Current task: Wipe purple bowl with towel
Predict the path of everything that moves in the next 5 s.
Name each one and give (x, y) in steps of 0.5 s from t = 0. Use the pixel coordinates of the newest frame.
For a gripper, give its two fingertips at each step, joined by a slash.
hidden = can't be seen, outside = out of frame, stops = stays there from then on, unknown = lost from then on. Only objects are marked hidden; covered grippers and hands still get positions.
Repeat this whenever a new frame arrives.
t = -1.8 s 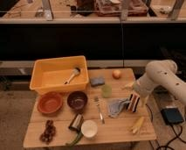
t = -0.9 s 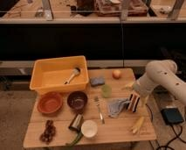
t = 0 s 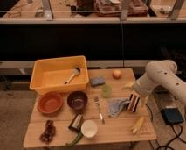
blue-gray towel: (117, 107) (117, 107) (117, 107) (117, 107) (117, 107) (118, 110) (116, 109) (114, 102) (98, 102) (82, 104) (83, 105)
robot's right gripper: (140, 105)/(123, 90) (140, 105)/(123, 90) (130, 106)/(114, 91) (126, 110)/(112, 96) (122, 113)/(111, 101) (118, 110)/(114, 106) (116, 107)/(115, 106) (115, 100)/(114, 99) (100, 96)/(99, 95) (83, 99)/(81, 98) (83, 99)/(82, 98)

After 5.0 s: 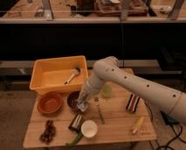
blue-gray towel: (83, 105) (76, 103) (73, 104) (74, 104) (74, 104) (78, 103) (75, 102) (72, 100) (72, 100) (75, 100) (78, 100)
robot's right gripper: (83, 99)/(82, 98) (77, 98)/(75, 97) (72, 99)/(71, 98) (73, 101)/(72, 101) (74, 102)/(73, 101) (79, 102)/(78, 101) (79, 98)/(78, 97) (73, 96)/(72, 95) (69, 99)/(68, 99) (76, 102)/(75, 102) (80, 99)/(79, 98)

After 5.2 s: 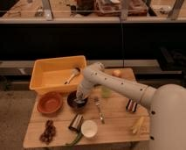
blue-gray towel: (79, 100) (74, 101) (75, 104) (79, 104) (78, 100) (72, 101) (75, 103) (77, 104) (75, 102) (73, 100) (76, 101)
robot's right gripper: (80, 97)/(79, 97) (72, 98)/(71, 97) (74, 102)/(73, 101) (80, 104)/(79, 103) (79, 98)/(78, 97) (72, 98)/(71, 98) (73, 103)/(72, 103) (79, 104)/(78, 104) (80, 99)/(79, 98) (72, 97)/(71, 97) (72, 101)/(71, 101)

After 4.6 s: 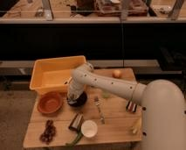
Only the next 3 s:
blue-gray towel: (72, 100) (77, 102) (81, 102) (80, 98) (76, 98) (79, 99) (81, 100)
robot's right gripper: (71, 97)/(70, 97) (73, 102)/(72, 102) (81, 102)/(80, 101) (79, 96)/(78, 96) (75, 97)/(74, 96) (77, 102)/(76, 102) (82, 101)/(81, 101)

